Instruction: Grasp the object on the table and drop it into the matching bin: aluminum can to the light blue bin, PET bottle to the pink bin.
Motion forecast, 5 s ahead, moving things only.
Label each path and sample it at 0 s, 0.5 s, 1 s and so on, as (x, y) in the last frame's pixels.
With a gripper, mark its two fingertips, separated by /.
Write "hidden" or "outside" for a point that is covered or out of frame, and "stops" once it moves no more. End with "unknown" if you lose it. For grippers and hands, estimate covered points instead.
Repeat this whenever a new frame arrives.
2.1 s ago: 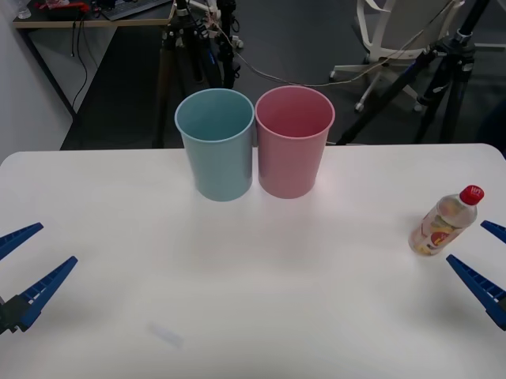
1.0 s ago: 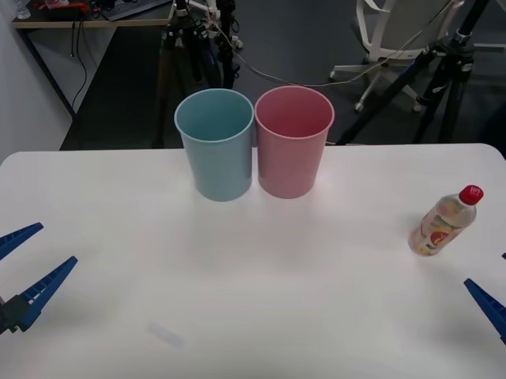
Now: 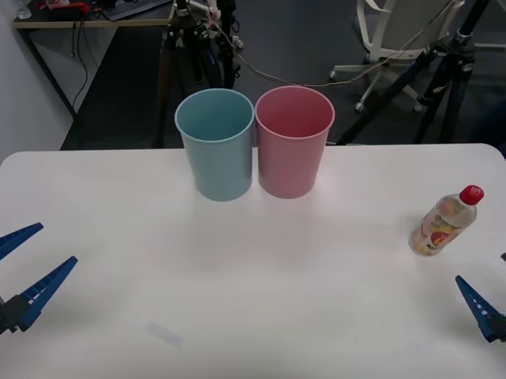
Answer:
plastic bottle with red cap: (444, 223) (444, 223) (444, 223) (444, 223) (446, 222) (448, 222) (455, 226) (475, 242) (486, 232) (485, 189) (473, 141)
robot's right gripper: (462, 278)/(503, 258) (444, 255)/(482, 239) (427, 236)/(464, 222) (420, 222)/(457, 211) (416, 213)/(453, 203) (433, 209)/(443, 207) (440, 217)/(450, 215) (459, 241)/(469, 238) (483, 226)/(493, 221) (476, 183)/(486, 177) (453, 132)/(464, 126)

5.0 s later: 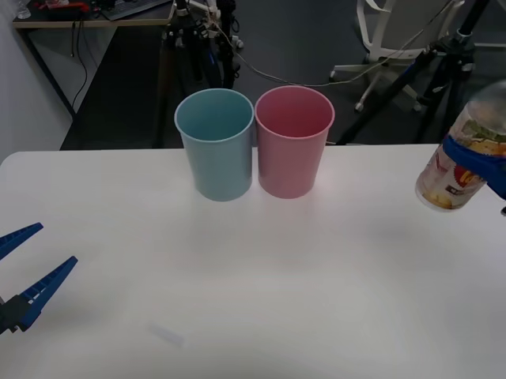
plastic bottle with red cap: (473, 141) (442, 86) (377, 44) (332, 42) (303, 44) (290, 50) (290, 81) (297, 149) (294, 146) stops
robot's right gripper: (453, 132)/(464, 126) (412, 82)/(423, 76) (352, 46)/(363, 42) (311, 41)/(321, 37) (285, 44)/(295, 41) (277, 48)/(287, 45) (261, 52)/(300, 39) (260, 51)/(303, 37) (268, 49)/(311, 34) (294, 65)/(338, 45) (327, 97)/(365, 81)

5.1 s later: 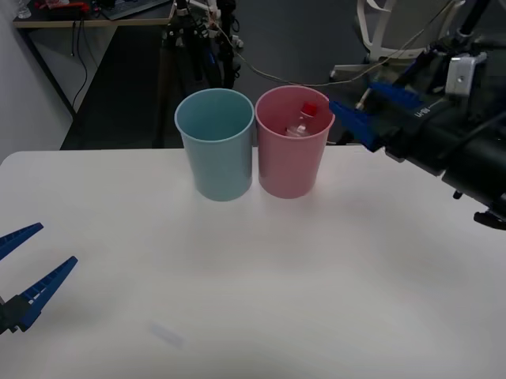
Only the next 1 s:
robot's right gripper: (332, 103)/(369, 87) (367, 156)/(397, 138) (378, 214)/(408, 186)

